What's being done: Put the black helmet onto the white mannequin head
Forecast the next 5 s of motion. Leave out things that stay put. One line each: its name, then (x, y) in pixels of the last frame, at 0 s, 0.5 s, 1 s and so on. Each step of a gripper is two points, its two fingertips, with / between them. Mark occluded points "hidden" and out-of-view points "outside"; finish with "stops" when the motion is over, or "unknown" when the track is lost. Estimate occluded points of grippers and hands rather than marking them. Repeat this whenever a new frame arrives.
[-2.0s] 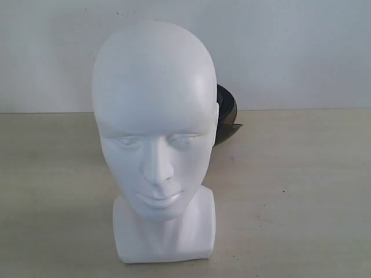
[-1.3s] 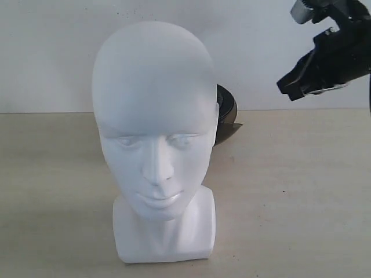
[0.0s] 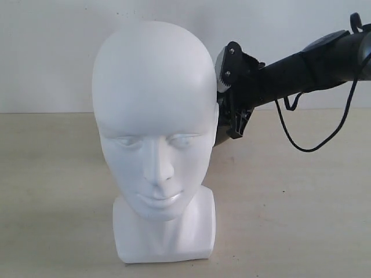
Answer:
black helmet with tinted visor: (198, 115) (198, 115) (199, 114) (204, 111) (209, 109) (239, 114) (283, 134) (301, 158) (306, 175) (312, 193) (312, 196)
black robot gripper: (203, 101)/(210, 120) (199, 104)/(206, 124) (196, 107)/(202, 127) (197, 111)/(202, 127) (198, 116)/(202, 126) (212, 113)/(220, 120) (243, 120)/(253, 123) (258, 139)/(271, 141) (257, 165)/(272, 166) (256, 191)/(272, 191) (248, 198)/(267, 199)

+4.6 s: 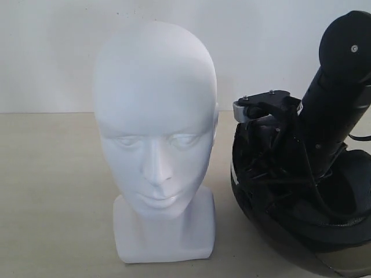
black helmet with tinted visor: (313, 197) (311, 196) (312, 196) (313, 196) (313, 196) (313, 196) (313, 196) (314, 196) (316, 195) (318, 200) (319, 205)
black robot gripper: (256, 196)/(272, 196) (246, 199)/(266, 199) (236, 200)/(261, 199) (227, 199)/(258, 197) (226, 204)/(256, 200) (224, 209)/(253, 204) (224, 209)/(251, 205) (225, 204)/(251, 202) (230, 200)/(255, 198) (240, 192)/(268, 192) (246, 180)/(279, 180)

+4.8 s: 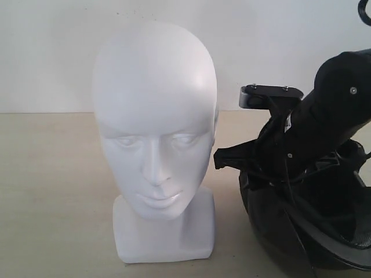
black helmet with tinted visor: (320, 204) (323, 198) (325, 167) (310, 117) (309, 95) (310, 81) (311, 84) (312, 86) (299, 86) (296, 57) (296, 15)
black robot gripper: (247, 186)/(277, 188) (258, 159)/(295, 160) (282, 106)/(320, 115) (298, 37)/(332, 58) (308, 14)/(338, 37) (316, 2)/(342, 25) (319, 3)/(342, 30) (323, 5)/(342, 35) (313, 6)/(330, 36) (319, 0)/(330, 20) outside

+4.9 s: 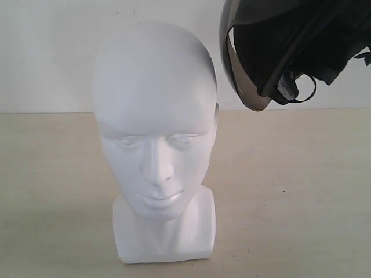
black helmet with tinted visor: (298, 19) (289, 3) (316, 3) (315, 3) (285, 2) (263, 2) (211, 1) (190, 1) (153, 1) (127, 0) (120, 1)

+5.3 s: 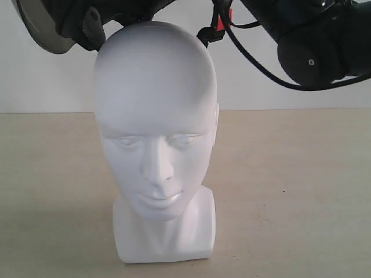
black helmet with tinted visor: (116, 1) (115, 0) (119, 3) (121, 5) (121, 3) (120, 5) (120, 16) (126, 26) (129, 28) (132, 29) (134, 31)
black robot gripper: outside outside outside (177, 0)/(171, 2) (178, 0)/(172, 0) (178, 0)/(174, 1) (175, 0)/(176, 6) (188, 0)/(201, 17) (195, 0)/(208, 19) (199, 0)/(211, 24) (203, 0)/(214, 30)

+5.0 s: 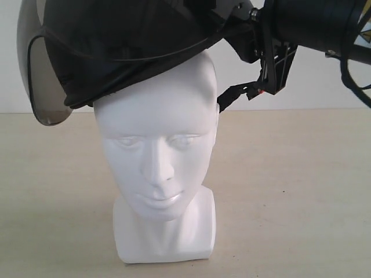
black helmet with tinted visor: (134, 31) (137, 35) (134, 61) (134, 68) (138, 69) (142, 74) (142, 77) (140, 73) (138, 69) (140, 70) (143, 72)
black robot gripper: (203, 0)/(214, 30) (207, 0)/(219, 39) (218, 23)/(230, 71) (218, 27)/(232, 82) (218, 27)/(237, 83) (222, 36)/(242, 95) (224, 42)/(241, 104) (231, 46)/(243, 106) (240, 109)/(258, 162) (242, 151)/(269, 198) (241, 152)/(271, 197)

